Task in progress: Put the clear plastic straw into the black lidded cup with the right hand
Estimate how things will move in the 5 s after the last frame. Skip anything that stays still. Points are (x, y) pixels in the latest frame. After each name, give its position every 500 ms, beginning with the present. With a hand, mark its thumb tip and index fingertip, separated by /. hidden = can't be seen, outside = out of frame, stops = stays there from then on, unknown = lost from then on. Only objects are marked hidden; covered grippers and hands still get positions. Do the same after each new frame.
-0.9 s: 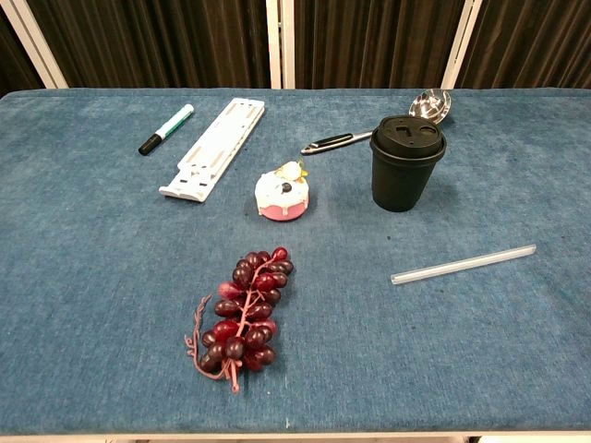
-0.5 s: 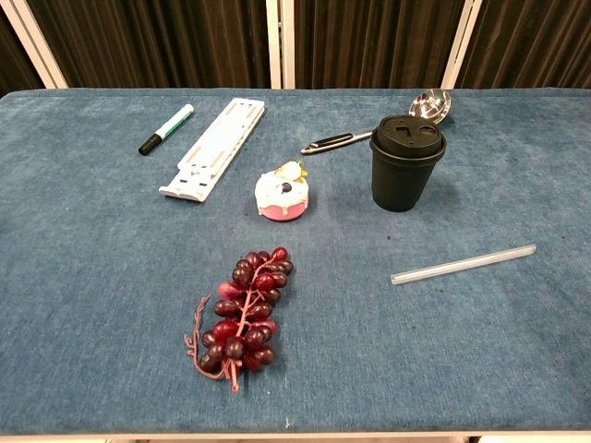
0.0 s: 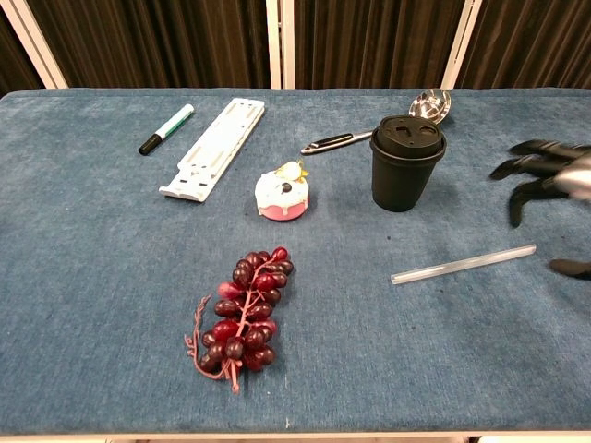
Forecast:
clear plastic straw: (464, 264) (464, 264) (464, 263) (471, 241) (462, 118) (434, 42) (414, 44) (411, 50) (417, 63) (424, 117) (426, 129)
five-fingered robot hand: (551, 265)/(514, 224) (483, 272)/(460, 247) (452, 275)/(441, 262) (450, 251)/(443, 236) (448, 115)/(453, 101) (428, 32)/(443, 26) (409, 35)/(425, 33) (407, 43)/(423, 41) (417, 53)/(406, 41) (442, 52)/(420, 30) outside

